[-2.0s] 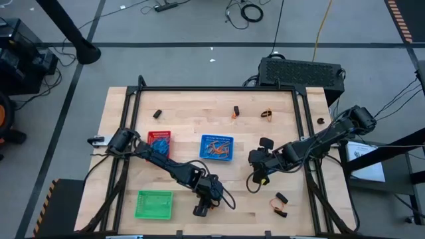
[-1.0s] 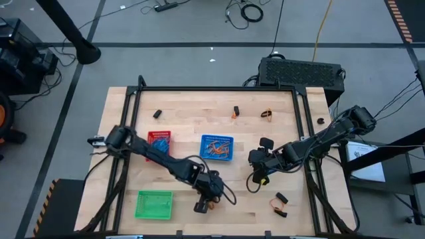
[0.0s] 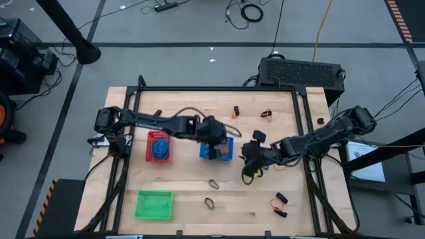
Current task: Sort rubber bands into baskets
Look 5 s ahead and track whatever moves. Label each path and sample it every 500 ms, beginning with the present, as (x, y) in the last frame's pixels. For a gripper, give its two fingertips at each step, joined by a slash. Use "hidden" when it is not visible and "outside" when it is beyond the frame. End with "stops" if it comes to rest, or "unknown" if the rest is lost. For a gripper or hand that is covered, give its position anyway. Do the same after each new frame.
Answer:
orange rubber band: (234, 115) (234, 115) (234, 115) (234, 115) hidden hidden hidden hidden hidden hidden (218, 149)
robot's left gripper: (224, 141)/(224, 141) (221, 135)/(221, 135) (220, 141)/(220, 144) (222, 124)/(223, 127) (231, 113)/(234, 115) (232, 112)/(235, 115) (233, 112)/(235, 116) (236, 120)/(236, 121) (231, 115)/(231, 115) (218, 138)/(218, 138) (218, 152)/(218, 152)
robot's right gripper: (240, 156)/(242, 149) (241, 138)/(244, 132) (242, 136)/(246, 130) (250, 136)/(255, 132) (261, 132)/(265, 127) (271, 122)/(274, 116) (271, 121)/(274, 115) (269, 122)/(273, 118) (265, 120)/(269, 116) (267, 122)/(271, 119) (269, 123)/(274, 119)

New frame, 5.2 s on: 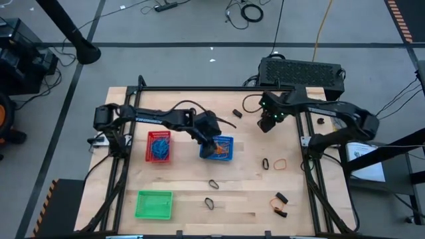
orange rubber band: hidden hidden hidden hidden hidden hidden (254, 137) (250, 147) (244, 144) (242, 144) (240, 145)
robot's left gripper: (216, 149)/(216, 149) (216, 149)/(216, 149) (215, 147)/(216, 148) (219, 144)/(222, 148) (208, 141)/(211, 145) (219, 142)/(221, 147) (243, 139)/(241, 147) (246, 136)/(243, 145) (245, 138)/(243, 146) (243, 141)/(242, 144) (242, 140)/(242, 140)
robot's right gripper: (269, 123)/(274, 119) (266, 119)/(270, 115) (265, 120)/(270, 117) (266, 120)/(268, 118) (268, 117)/(268, 117) (267, 118)/(267, 118) (255, 142)/(255, 142) (251, 153)/(251, 153) (244, 150)/(244, 150) stops

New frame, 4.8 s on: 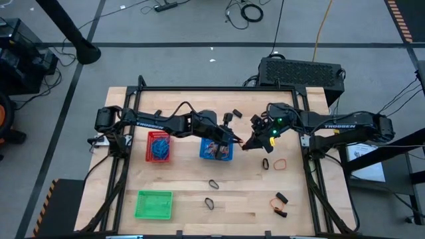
orange rubber band: (241, 144) (238, 145) (221, 149) stops
orange rubber band: (280, 165) (280, 165) (280, 165) hidden hidden hidden hidden hidden hidden (248, 161) (247, 159)
robot's left gripper: (243, 141)/(242, 142) (235, 142)/(235, 142) (214, 145)/(214, 145) (214, 144)/(214, 144) (214, 140)/(214, 142) (215, 136)/(215, 142) (222, 142)/(222, 147) (240, 140)/(240, 146) (249, 155)/(247, 160) (248, 155)/(246, 161) (246, 156)/(243, 161)
robot's right gripper: (242, 148)/(242, 148) (251, 150)/(252, 146) (275, 155)/(279, 150) (277, 165)/(279, 160) (280, 170)/(281, 164) (280, 170)/(281, 164) (281, 170)/(281, 170) (268, 173)/(268, 173) (249, 167)/(249, 167) (246, 163)/(246, 162) (245, 157)/(245, 157)

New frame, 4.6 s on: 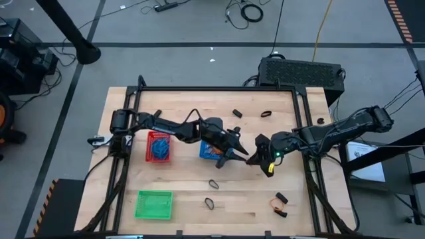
orange rubber band: (248, 161) (247, 159) (246, 157) (240, 154) (228, 152) (221, 151) (220, 150) (220, 150) hidden hidden (220, 150)
orange rubber band: (277, 204) (277, 204) (277, 204) (277, 204) (277, 204) (277, 204) hidden hidden (262, 197) (252, 190) (242, 183)
robot's left gripper: (248, 155)/(246, 160) (246, 155)/(243, 161) (244, 156)/(244, 157) (242, 151)/(242, 151) (224, 150)/(224, 150) (217, 153)/(217, 153) (216, 151)/(216, 153) (214, 145)/(215, 152) (228, 150)/(228, 157) (241, 172)/(238, 181) (245, 174)/(242, 183)
robot's right gripper: (246, 163)/(246, 163) (245, 156)/(245, 156) (245, 157)/(245, 156) (253, 163)/(255, 160) (267, 184)/(270, 181) (270, 206)/(273, 202) (273, 210)/(276, 206) (273, 207)/(274, 206) (263, 203)/(263, 203) (252, 192)/(252, 192) (239, 184)/(239, 184)

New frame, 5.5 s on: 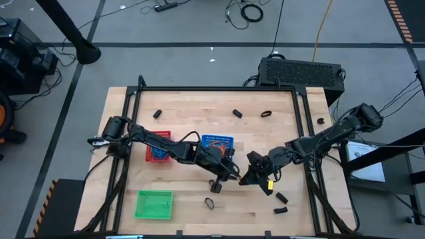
orange rubber band: (240, 180) (240, 176) (236, 168) (223, 152) stops
robot's left gripper: (241, 178)/(240, 180) (241, 176)/(241, 176) (233, 163)/(233, 163) (217, 140)/(217, 140) (215, 142)/(216, 145) (219, 134)/(221, 138) (223, 135)/(223, 139) (220, 172)/(218, 177) (219, 180)/(216, 184) (224, 177)/(223, 182) (219, 181)/(217, 186)
robot's right gripper: (239, 184)/(239, 184) (241, 184)/(241, 183) (251, 173)/(252, 169) (264, 166)/(267, 162) (265, 165)/(268, 160) (265, 168)/(269, 164) (262, 176)/(265, 173) (261, 178)/(264, 174) stops

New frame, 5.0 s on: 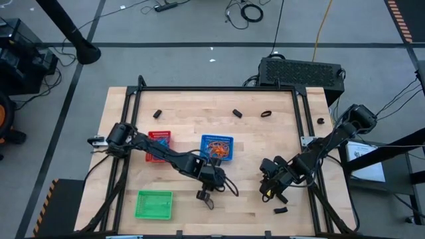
black rubber band: (282, 198) (282, 198) (282, 198) (282, 198) (282, 198) (282, 198) (282, 198) hidden hidden hidden (260, 196)
robot's left gripper: (219, 181)/(217, 186) (217, 179)/(216, 184) (217, 179)/(216, 184) (217, 182)/(216, 187) (217, 178)/(215, 183) (214, 176)/(213, 181) (209, 184)/(209, 184) (177, 199)/(177, 199) (158, 206)/(158, 206) (154, 206)/(154, 209) (157, 202)/(157, 210)
robot's right gripper: (261, 182)/(263, 177) (261, 182)/(263, 177) (260, 182)/(263, 177) (261, 183)/(263, 178) (264, 187)/(266, 182) (264, 187)/(266, 182) (262, 186)/(265, 182) (275, 195)/(278, 191) (282, 195)/(285, 191) (280, 199)/(280, 198) (272, 197)/(272, 197)

